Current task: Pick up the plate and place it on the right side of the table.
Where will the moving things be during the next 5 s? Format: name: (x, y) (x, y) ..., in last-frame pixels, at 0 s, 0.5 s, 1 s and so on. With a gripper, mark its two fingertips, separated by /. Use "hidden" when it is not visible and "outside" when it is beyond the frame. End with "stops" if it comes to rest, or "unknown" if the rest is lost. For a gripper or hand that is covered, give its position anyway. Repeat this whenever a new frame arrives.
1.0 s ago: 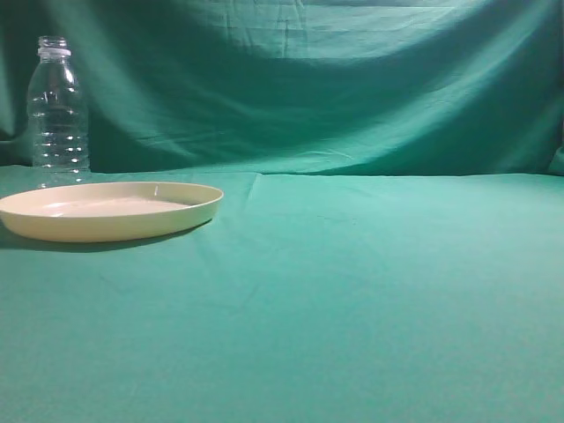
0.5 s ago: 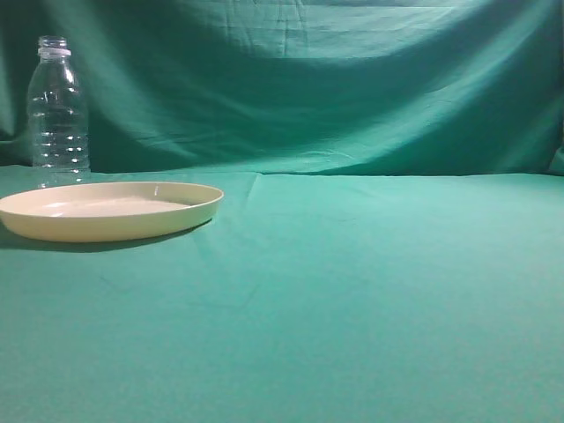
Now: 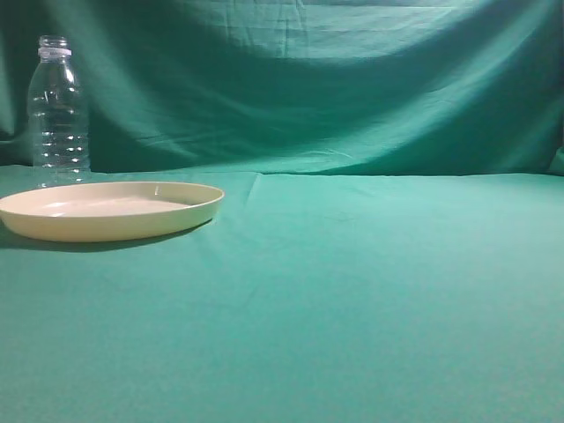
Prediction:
cream round plate: (109, 211) (109, 211) (109, 211) (109, 211) (109, 211) (109, 211) (120, 206) (207, 96) (406, 47) (541, 125) (541, 203)
black two-finger gripper: outside outside outside (325, 48)/(345, 55) (221, 137)/(277, 141) (183, 193)/(252, 197) (206, 194)/(236, 196) outside outside outside outside

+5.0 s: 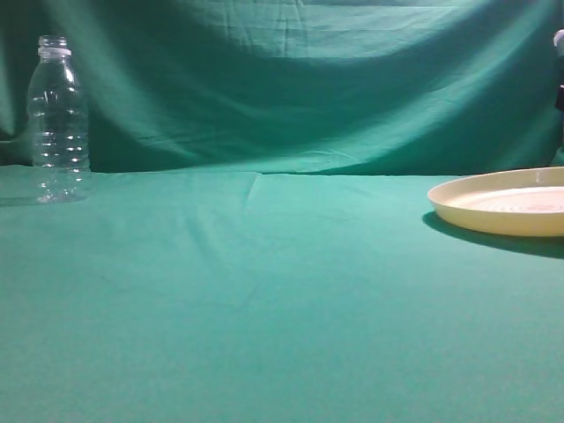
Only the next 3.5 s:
cream round plate: (541, 202) (539, 214) stops

